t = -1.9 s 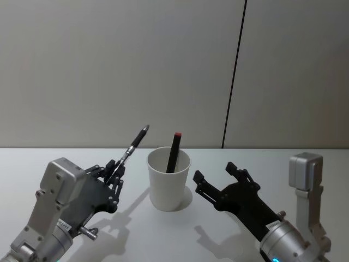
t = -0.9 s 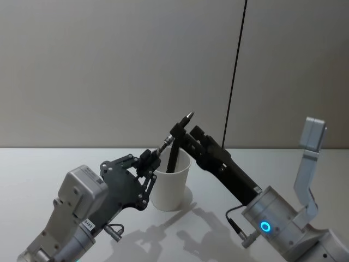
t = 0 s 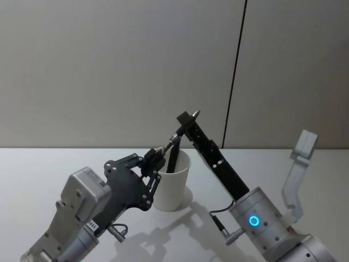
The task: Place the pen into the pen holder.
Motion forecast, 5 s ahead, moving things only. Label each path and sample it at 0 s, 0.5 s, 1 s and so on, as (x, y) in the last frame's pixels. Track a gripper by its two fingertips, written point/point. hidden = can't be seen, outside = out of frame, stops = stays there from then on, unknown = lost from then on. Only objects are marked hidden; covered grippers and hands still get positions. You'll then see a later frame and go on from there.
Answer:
black and silver pen: (171, 142) (171, 142) (171, 142) (171, 142) (171, 144) (171, 147) (171, 147) (172, 146) (174, 144) (177, 141) (183, 130)
left gripper: (154, 150)/(164, 159) (154, 150)/(164, 159) (154, 150)/(164, 159) (154, 150)/(164, 159) (154, 150)/(164, 159) (154, 151)/(164, 159) (154, 151)/(164, 159) (153, 150)/(165, 160) (147, 144)/(172, 166) (141, 139)/(178, 171) (141, 139)/(178, 171)
right gripper: (182, 115)/(187, 125) (168, 115)/(177, 127) (168, 116)/(177, 127) (169, 117)/(177, 127) (170, 121)/(176, 127) (173, 124)/(176, 127) (173, 124)/(176, 127) (173, 124)/(176, 127) (176, 121)/(179, 123) (178, 117)/(182, 120) (184, 108)/(189, 110)

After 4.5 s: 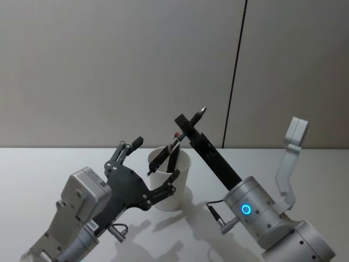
black and silver pen: (177, 141) (183, 130) (190, 120) (194, 113) (191, 118) (187, 131) (181, 151) (177, 163) stops
left gripper: (141, 139)/(178, 171) (141, 139)/(178, 171) (141, 139)/(178, 171) (141, 139)/(178, 171) (141, 139)/(178, 171) (141, 139)/(178, 171) (141, 139)/(178, 171) (141, 139)/(178, 171) (141, 139)/(178, 171) (137, 139)/(174, 171) (118, 143)/(155, 169)
right gripper: (178, 117)/(182, 120) (184, 108)/(189, 110) (189, 98)/(196, 99) (192, 91)/(201, 92) (188, 96)/(197, 96) (185, 101)/(195, 101) (179, 102)/(200, 104) (177, 105)/(208, 106) (197, 112)/(232, 114) (228, 128)/(265, 129) (221, 161)/(258, 155)

